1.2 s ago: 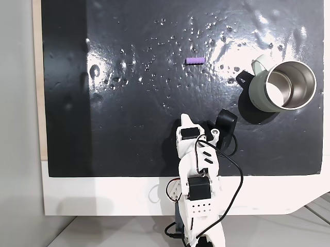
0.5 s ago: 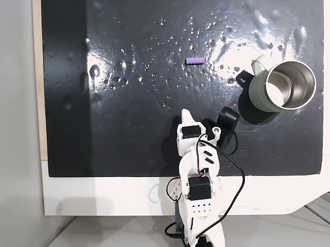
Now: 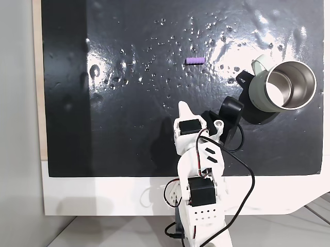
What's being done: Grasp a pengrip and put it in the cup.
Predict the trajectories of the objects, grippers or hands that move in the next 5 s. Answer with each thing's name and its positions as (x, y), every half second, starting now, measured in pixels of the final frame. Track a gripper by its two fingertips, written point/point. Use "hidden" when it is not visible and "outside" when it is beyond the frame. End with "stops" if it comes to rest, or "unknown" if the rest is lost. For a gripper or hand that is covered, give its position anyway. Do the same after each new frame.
purple pen grip: (195, 61) (195, 61) hidden hidden (195, 61) (195, 61) hidden hidden (199, 47) (208, 46) (240, 75)
gripper: (186, 103)/(186, 103) (186, 77)/(186, 77) (189, 69)/(189, 69) (201, 66)/(202, 49) (201, 64)/(201, 44) (199, 67)/(200, 49) (199, 65)/(199, 64) (201, 54)/(201, 53) (204, 49)/(204, 48) (212, 48)/(212, 47) (241, 79)/(241, 78)

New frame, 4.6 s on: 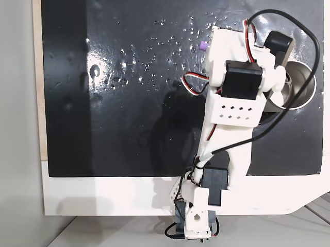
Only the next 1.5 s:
purple pen grip: (212, 48) (247, 81) (284, 95) (309, 87)
gripper: (217, 52)/(218, 51) (249, 86)/(249, 85) (290, 100)/(290, 99) (317, 89)/(318, 88)

